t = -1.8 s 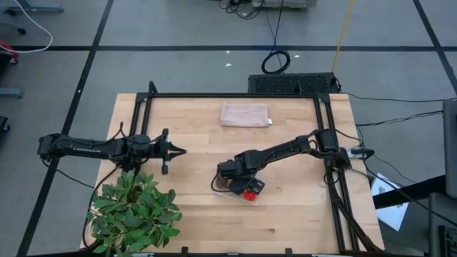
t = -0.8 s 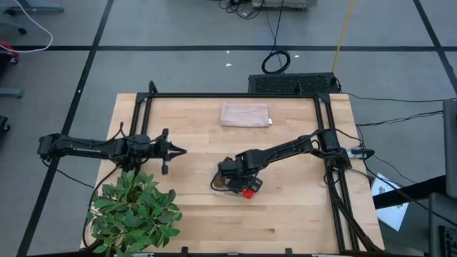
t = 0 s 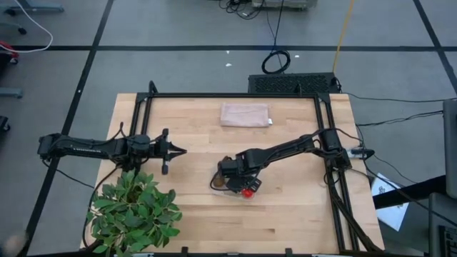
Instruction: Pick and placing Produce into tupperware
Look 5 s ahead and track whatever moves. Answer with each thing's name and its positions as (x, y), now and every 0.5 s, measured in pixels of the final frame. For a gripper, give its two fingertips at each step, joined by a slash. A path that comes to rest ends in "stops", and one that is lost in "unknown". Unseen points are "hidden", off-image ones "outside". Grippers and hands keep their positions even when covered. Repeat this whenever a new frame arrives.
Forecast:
robot's right gripper: (240, 183)/(229, 174) (238, 184)/(227, 174) (233, 184)/(225, 177) (229, 180)/(229, 180) (233, 174)/(233, 174) (248, 168)/(248, 168) (256, 159)/(256, 159) (279, 142)/(279, 142) (313, 128)/(313, 128) (339, 121)/(339, 121) (334, 126)/(334, 126)

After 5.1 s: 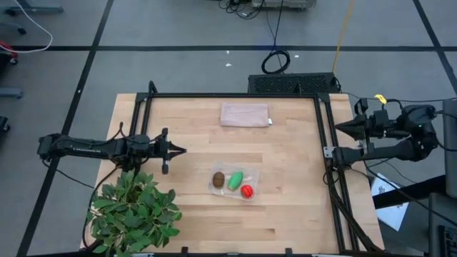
robot's left gripper: (187, 150)/(187, 152) (187, 149)/(187, 150) (187, 143)/(187, 144) (186, 141)/(186, 142) (186, 137)/(186, 139) (186, 135)/(187, 136) (187, 145)/(187, 147) (187, 146)/(187, 148) (182, 148)/(182, 149) stops
robot's right gripper: (335, 126)/(335, 126) (324, 134)/(324, 134) (306, 140)/(306, 140) (300, 141)/(300, 141) (292, 145)/(292, 145) (288, 142)/(288, 142) (287, 145)/(287, 145) (286, 146)/(286, 146) (287, 145)/(287, 145) (287, 146)/(287, 146) (287, 142)/(287, 142)

